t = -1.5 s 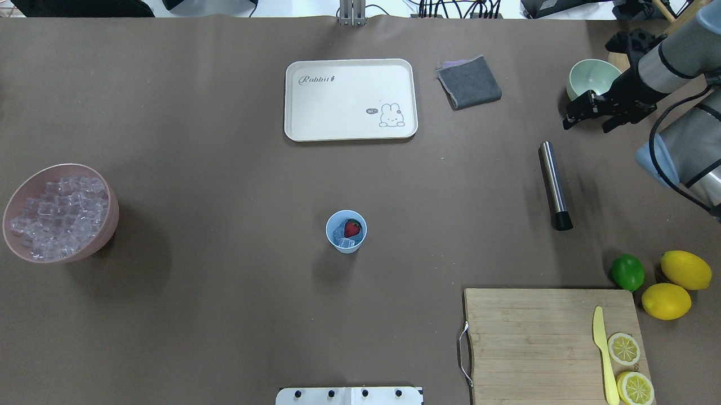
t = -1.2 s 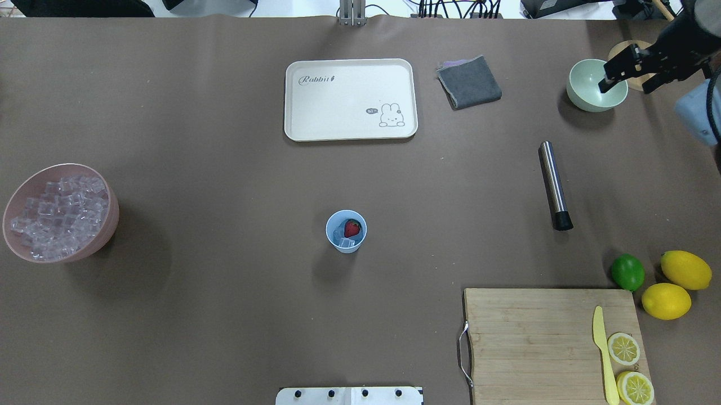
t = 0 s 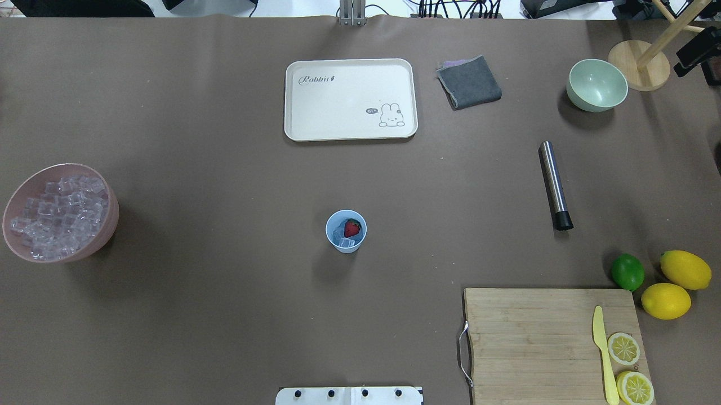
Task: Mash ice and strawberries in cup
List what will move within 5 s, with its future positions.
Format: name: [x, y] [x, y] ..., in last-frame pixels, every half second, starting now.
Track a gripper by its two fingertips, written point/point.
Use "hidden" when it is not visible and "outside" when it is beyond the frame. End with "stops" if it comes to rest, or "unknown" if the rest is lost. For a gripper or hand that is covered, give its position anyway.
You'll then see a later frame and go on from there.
robot's right gripper: [679, 73]/outside [677, 81]/outside [690, 89]/outside [706, 104]/outside stops

